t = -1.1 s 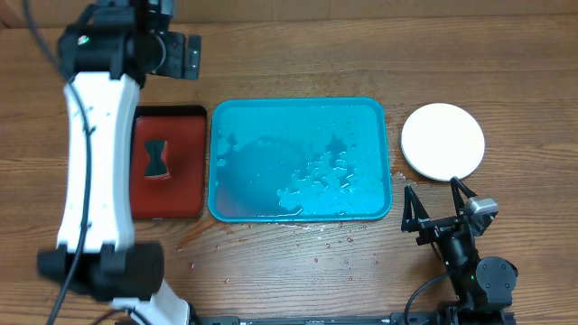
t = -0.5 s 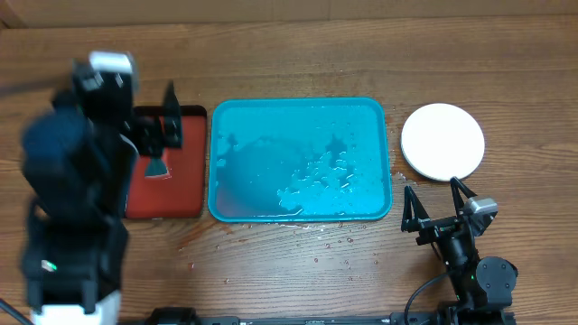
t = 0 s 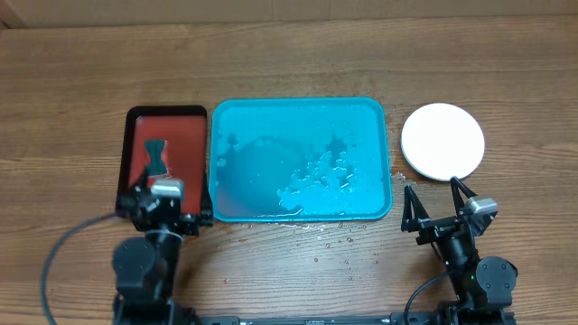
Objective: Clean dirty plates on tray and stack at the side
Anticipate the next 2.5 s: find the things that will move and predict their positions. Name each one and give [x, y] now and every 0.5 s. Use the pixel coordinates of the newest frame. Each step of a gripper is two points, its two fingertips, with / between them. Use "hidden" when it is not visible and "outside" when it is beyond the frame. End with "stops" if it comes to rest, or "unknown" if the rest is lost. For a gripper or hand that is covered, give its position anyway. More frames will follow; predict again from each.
left gripper: [147, 170]/[205, 172] [153, 188]/[207, 189] stops

